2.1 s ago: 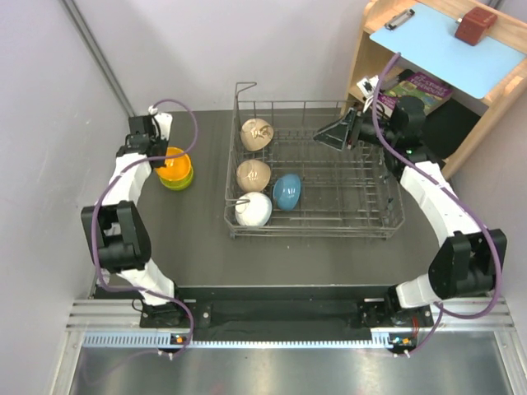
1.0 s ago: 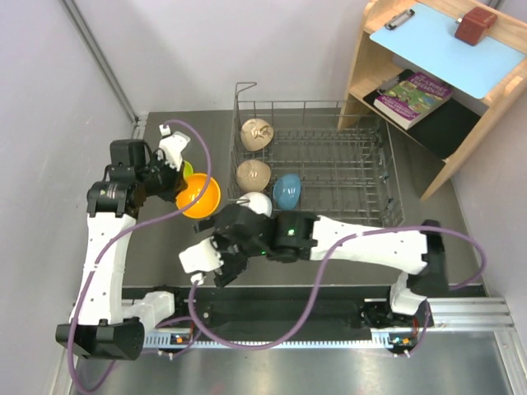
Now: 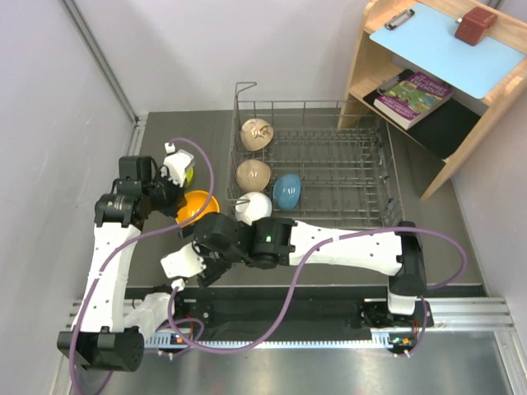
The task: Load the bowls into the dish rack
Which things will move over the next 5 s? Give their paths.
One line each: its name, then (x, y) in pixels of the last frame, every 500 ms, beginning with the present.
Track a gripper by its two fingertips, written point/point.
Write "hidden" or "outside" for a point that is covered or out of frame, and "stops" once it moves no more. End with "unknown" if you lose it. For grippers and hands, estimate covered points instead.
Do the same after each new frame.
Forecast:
orange bowl: (198, 211) (197, 215) (197, 216) (198, 222) (206, 229) (205, 217) (232, 169) (276, 168) (306, 174) (315, 178) (324, 180)
robot's left gripper: (185, 202)/(185, 202) (185, 205)/(185, 206) (183, 205)/(184, 206) (173, 193)/(198, 207) (187, 180)/(211, 200) (155, 161)/(188, 172) (144, 162)/(177, 169) (142, 161)/(173, 167) (138, 172)/(167, 178) stops
robot's right gripper: (209, 257)/(197, 227) (201, 246)/(197, 235) (199, 235)/(198, 234) (203, 243)/(202, 242) (209, 251)/(209, 250) (206, 244)/(205, 243) (233, 181)/(233, 180) (294, 153)/(294, 153) (307, 168)/(307, 168) (319, 170)/(319, 170) (328, 169)/(328, 169)

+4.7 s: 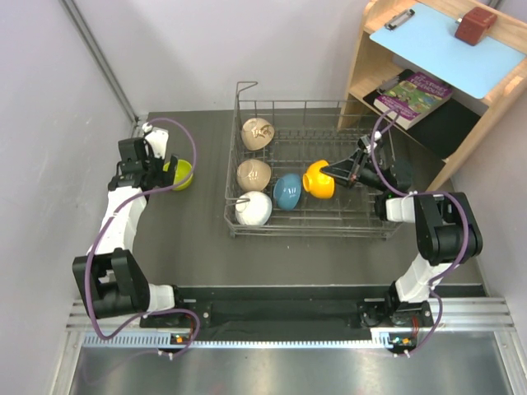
orange bowl: (319, 179) (328, 180) (332, 179) (330, 181) (330, 184) (328, 187) stops
robot's left gripper: (139, 170)/(168, 177) (139, 170)/(168, 177) (139, 172)/(168, 178) (139, 172)/(168, 178) (139, 172)/(168, 179) (141, 172)/(170, 178) (140, 172)/(169, 179) (134, 178)/(163, 183) (128, 184)/(156, 187) (138, 173)/(165, 175) (147, 177)/(168, 177)
robot's right gripper: (321, 169)/(321, 169) (330, 171)/(330, 171) (334, 168)/(334, 168) (334, 168)/(334, 168) (333, 175)/(333, 176) (334, 173)/(335, 175) (337, 167)/(340, 172) (345, 152)/(350, 153) stops

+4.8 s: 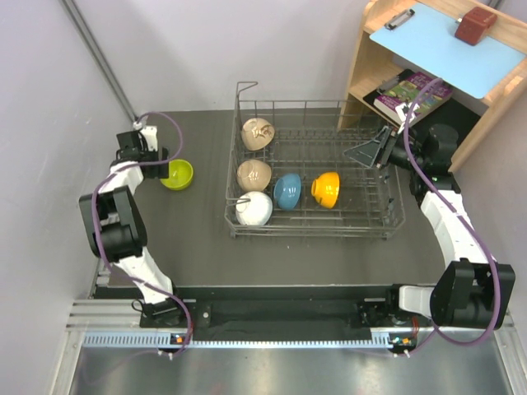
lime green bowl: (177, 174) (175, 170) (177, 166) (191, 178) (204, 194) (205, 198) (206, 200) (204, 198) (202, 204) hidden (236, 174)
robot's left gripper: (143, 171)/(166, 172) (160, 169)/(161, 169) (167, 175)/(168, 175) (192, 162)/(193, 162) (193, 187)/(194, 187) (193, 192)/(194, 193) (193, 193)/(194, 194) (189, 189)/(190, 189) (177, 184)/(203, 194) (186, 164)/(212, 181) (156, 147)/(190, 156)
robot's right gripper: (345, 151)/(351, 150) (346, 147)/(353, 145) (308, 169)/(316, 154) (252, 210)/(251, 181) (218, 247)/(212, 224) (200, 230)/(198, 208) (197, 230)/(196, 218) (194, 215)/(194, 214) (195, 231)/(195, 230) (202, 236)/(202, 235) (208, 224)/(208, 223)

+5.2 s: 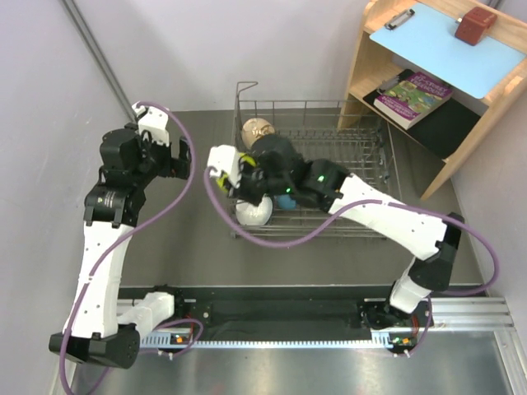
lime green bowl: (236, 174) (280, 156) (337, 150) (354, 168) (360, 181) (361, 185) (361, 187) (360, 190) stops
robot's left gripper: (158, 146)/(191, 155) (168, 152)/(199, 162) (176, 156)/(205, 166) (177, 156)/(206, 167) (180, 158)/(208, 168) (180, 158)/(208, 168) (181, 158)/(209, 169) (182, 159)/(209, 170) (196, 152)/(222, 163) (219, 135)/(245, 148) (217, 140)/(243, 154)
robot's right gripper: (228, 194)/(228, 193) (269, 170)/(269, 169) (337, 145)/(338, 145) (365, 150)/(365, 150) (365, 170)/(365, 170) (368, 175)/(368, 175) (370, 174)/(372, 176) (378, 167)/(384, 170) (380, 154)/(388, 155) (378, 156)/(388, 155) (381, 155)/(394, 149)

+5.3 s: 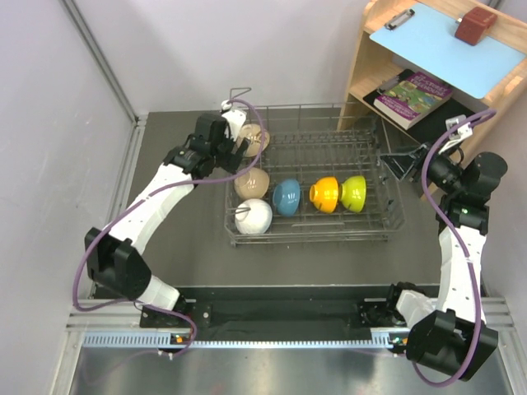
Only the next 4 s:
orange bowl: (324, 194) (311, 199) (284, 203) stops
lime green bowl: (352, 193) (340, 198) (313, 204) stops
wire dish rack: (312, 172) (297, 176) (269, 179) stops
blue bowl: (287, 197) (273, 202) (246, 202) (244, 204) stops
white bowl: (254, 216) (240, 221) (211, 218) (209, 220) stops
plain beige bowl: (252, 184) (239, 186) (215, 185) (213, 186) stops
patterned beige bowl: (253, 140) (241, 143) (225, 142) (222, 143) stops
robot's left gripper: (206, 145)/(233, 159) (190, 151)/(218, 164) (161, 154)/(191, 163) (156, 174)/(185, 184) (158, 187)/(186, 196) (154, 147)/(188, 158) (135, 133)/(172, 140) (103, 145)/(136, 143) unknown
robot's right gripper: (382, 154)/(395, 149) (383, 155)/(397, 148) (383, 156)/(397, 149) (383, 156)/(398, 149) (384, 156)/(399, 149) (386, 145)/(407, 138) (395, 153)/(424, 145) (395, 164)/(425, 152) unknown

